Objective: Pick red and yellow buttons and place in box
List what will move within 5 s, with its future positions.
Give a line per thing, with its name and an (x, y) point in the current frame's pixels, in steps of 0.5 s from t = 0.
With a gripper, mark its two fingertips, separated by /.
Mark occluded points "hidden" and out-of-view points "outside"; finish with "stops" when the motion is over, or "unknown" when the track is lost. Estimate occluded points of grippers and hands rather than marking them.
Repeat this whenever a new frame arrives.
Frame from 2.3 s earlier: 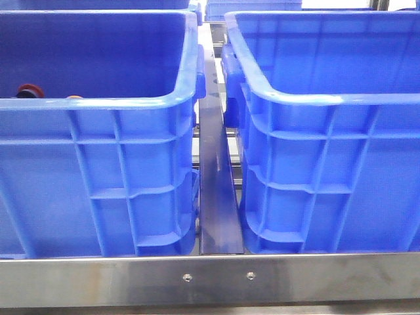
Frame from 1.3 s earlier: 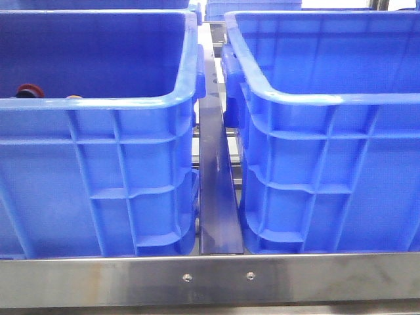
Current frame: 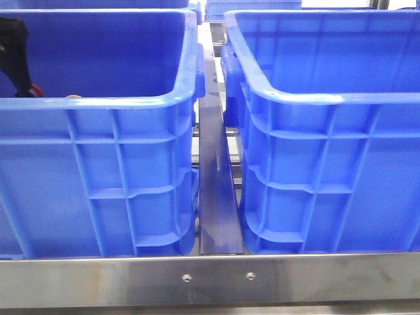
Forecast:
red push button: (24, 100) (24, 100) (22, 79) (57, 39) (155, 16) (206, 13) (207, 12) (207, 12) (207, 12) (207, 10) (257, 10)
left gripper: (26, 91)/(0, 93) (35, 117)/(9, 118) (30, 90)/(6, 96) (60, 49)/(35, 59) (158, 25)/(132, 40) (210, 22)/(183, 39) (211, 21)/(183, 38) (211, 21)/(183, 38) (211, 21)/(183, 38) (214, 17)/(184, 36) (203, 8)/(165, 21)

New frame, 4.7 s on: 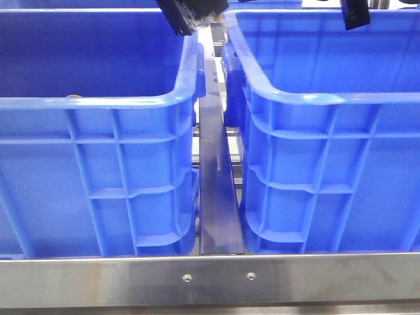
red push button: (208, 8) (292, 12) (322, 49) (341, 93) stops
yellow push button: (70, 111) (70, 111) (70, 111) (70, 111) (70, 111) (70, 111) (70, 111) (70, 111) (70, 111) hidden (79, 94)
left gripper: (217, 13)/(185, 33) (193, 5)/(151, 13) (188, 4)/(145, 9) (187, 4)/(145, 9) (187, 4)/(145, 9) (185, 3)/(144, 8) (135, 3)/(86, 5) (85, 75)/(15, 82) (90, 109)/(30, 114) (86, 125)/(43, 129) (83, 103)/(57, 108)
right gripper: (233, 0)/(234, 0) outside outside (329, 76)/(348, 74) (324, 82)/(345, 81) (319, 79)/(349, 77) (344, 29)/(386, 26) (348, 17)/(390, 14) (345, 18)/(388, 15) (345, 18)/(388, 15) (340, 14)/(382, 15)

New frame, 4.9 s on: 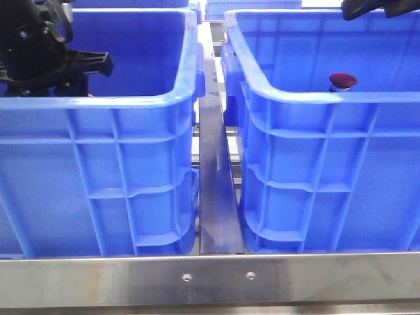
yellow push button: (76, 111) (88, 34) (166, 15) (178, 17) (178, 17) (180, 18) (303, 21) (383, 43) (400, 79) (399, 93) (400, 94)
left gripper: (79, 123)/(52, 127) (100, 34)/(74, 42) (182, 12)/(158, 22) (196, 12)/(171, 24) (196, 12)/(171, 24) (196, 12)/(169, 22) outside outside outside outside outside
right gripper: (345, 18)/(388, 15) (323, 1)/(362, 15) outside (235, 0)/(239, 0) (227, 10)/(227, 0) (221, 1)/(222, 0) outside (396, 33)/(415, 34) (389, 61)/(411, 60) (380, 81)/(411, 77) (380, 71)/(416, 67)

